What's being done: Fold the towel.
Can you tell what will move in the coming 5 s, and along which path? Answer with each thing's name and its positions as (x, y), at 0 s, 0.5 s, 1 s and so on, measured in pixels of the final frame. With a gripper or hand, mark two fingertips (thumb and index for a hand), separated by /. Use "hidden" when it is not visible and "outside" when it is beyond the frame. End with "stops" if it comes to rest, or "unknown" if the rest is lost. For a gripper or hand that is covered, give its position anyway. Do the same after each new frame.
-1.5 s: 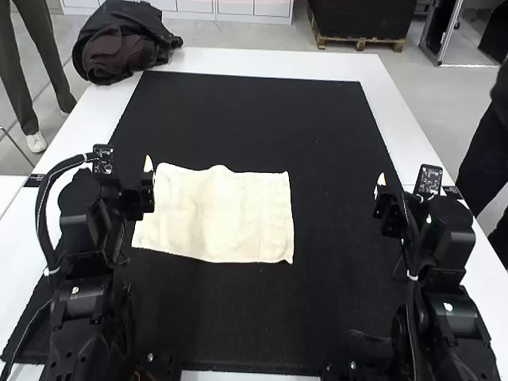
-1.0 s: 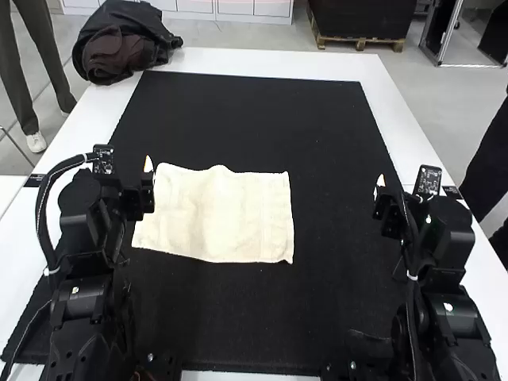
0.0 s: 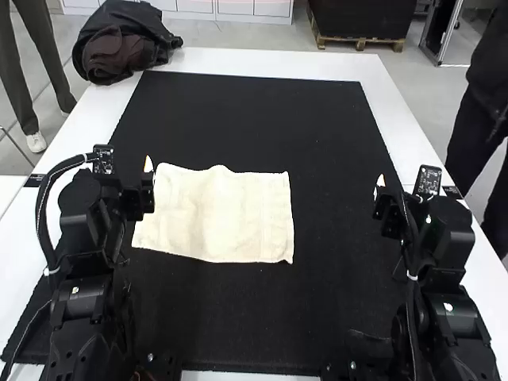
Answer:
bystander's hand: outside outside outside (491, 81)/(481, 88) (492, 89)/(483, 95) outside (503, 99)/(495, 109) (506, 96)/(498, 106) (506, 94)/(498, 105) (496, 89)/(488, 99) (487, 84)/(478, 94)
robot's left gripper: (106, 162)/(148, 160) (106, 162)/(148, 160) (106, 162)/(148, 160) (106, 162)/(148, 160) (103, 153)/(147, 155) (76, 106)/(128, 107) (84, 88)/(129, 91) (108, 153)/(146, 159) (116, 179)/(150, 178) (126, 186)/(159, 185) (134, 180)/(165, 178)
robot's right gripper: (384, 176)/(425, 180) (384, 176)/(425, 180) (384, 176)/(425, 180) (384, 176)/(425, 181) (387, 167)/(430, 169) (403, 103)/(453, 98) (365, 134)/(400, 130) (357, 174)/(389, 168) (325, 174)/(354, 164) (311, 188)/(338, 181) (293, 189)/(317, 184)

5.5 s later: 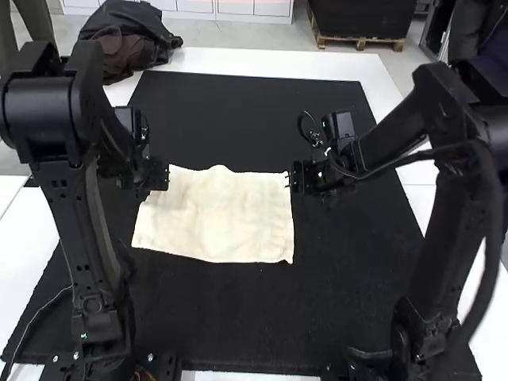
robot's left gripper: (136, 176)/(167, 174) (138, 171)/(168, 169) (141, 174)/(170, 173) (142, 180)/(170, 179) (157, 179)/(157, 179) (157, 178)/(157, 178) (163, 163)/(163, 163) (162, 158)/(162, 158) (160, 168)/(160, 168) (158, 170)/(158, 170) (157, 188)/(157, 188)
robot's right gripper: (285, 180)/(309, 176) (272, 184)/(295, 179) (269, 185)/(292, 180) (269, 185)/(292, 180) (283, 184)/(283, 184) (286, 183)/(286, 183) (293, 168)/(293, 168) (294, 165)/(294, 165) (295, 176)/(295, 176) (300, 184)/(300, 184) (303, 205)/(303, 205)

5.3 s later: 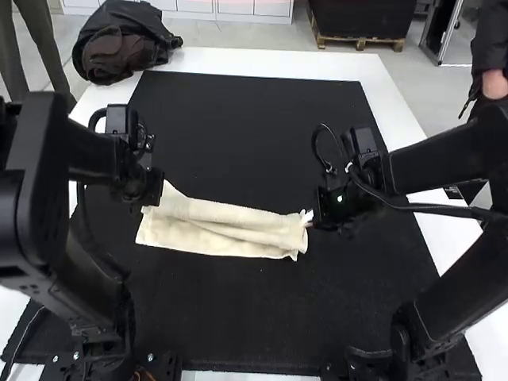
robot's left gripper: (155, 191)/(155, 191) (154, 201)/(154, 201) (144, 208)/(149, 209) (126, 195)/(160, 205) (125, 179)/(160, 187) (118, 167)/(154, 174) (118, 168)/(154, 174) (118, 168)/(154, 174) (107, 152)/(144, 157) (99, 156)/(137, 159) (99, 155)/(137, 158)
robot's right gripper: (304, 216)/(304, 216) (304, 217)/(304, 217) (300, 219)/(308, 218) (294, 222)/(318, 219) (291, 227)/(314, 225) (287, 230)/(310, 230) (278, 222)/(301, 222) (278, 226)/(300, 225) (296, 227)/(296, 227) (290, 226)/(290, 226) (285, 197)/(285, 197)

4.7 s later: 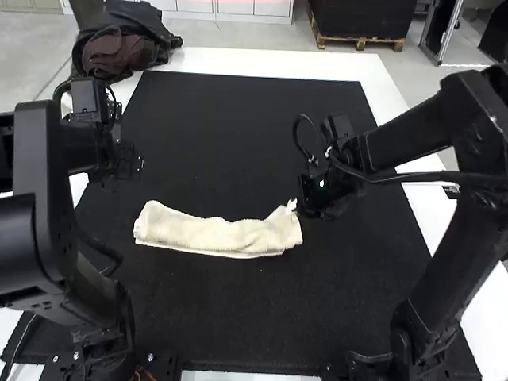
cream towel: (218, 232) (214, 229) (205, 225) (195, 225) (187, 225) (179, 223) (173, 221) (169, 224) stops
bystander's hand: outside outside outside outside (506, 96)/(506, 106) (506, 96)/(503, 106) (506, 97)/(500, 106) (506, 97)/(499, 106) (506, 97)/(498, 107) (506, 98)/(497, 107) (503, 98)/(494, 108)
robot's left gripper: (99, 156)/(137, 159) (99, 153)/(137, 156) (79, 145)/(120, 145) (54, 148)/(98, 145) (45, 156)/(90, 151) (45, 164)/(90, 157) stops
robot's right gripper: (288, 209)/(288, 209) (274, 193)/(274, 193) (244, 182)/(244, 182) (218, 184)/(218, 184) (188, 186)/(188, 186) (166, 186)/(166, 186) (150, 183)/(150, 183) (131, 179)/(146, 178) (142, 167)/(146, 167) (161, 189)/(161, 189) (153, 205)/(153, 205)

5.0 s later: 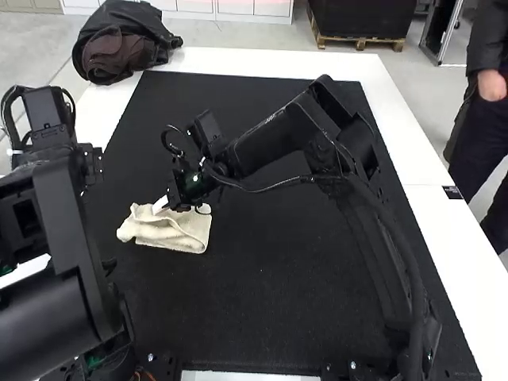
bystander's hand: (503, 98)/(494, 108) (499, 98)/(490, 108) (501, 98)/(493, 108) (506, 102)/(506, 111) outside outside outside outside outside outside outside
robot's left gripper: (45, 165)/(91, 158) (47, 165)/(92, 158) (47, 164)/(93, 158) (48, 168)/(93, 161) (42, 137)/(89, 132) (80, 80)/(125, 76) (83, 28)/(133, 24) outside outside/(57, 3) (56, 105)/(112, 100) (98, 152)/(143, 160)
robot's right gripper: (153, 205)/(153, 205) (155, 210)/(155, 210) (158, 221)/(158, 221) (157, 220)/(157, 220) (158, 116)/(158, 116) outside outside outside (478, 10)/outside (413, 120)/(463, 127) (393, 175)/(434, 184)

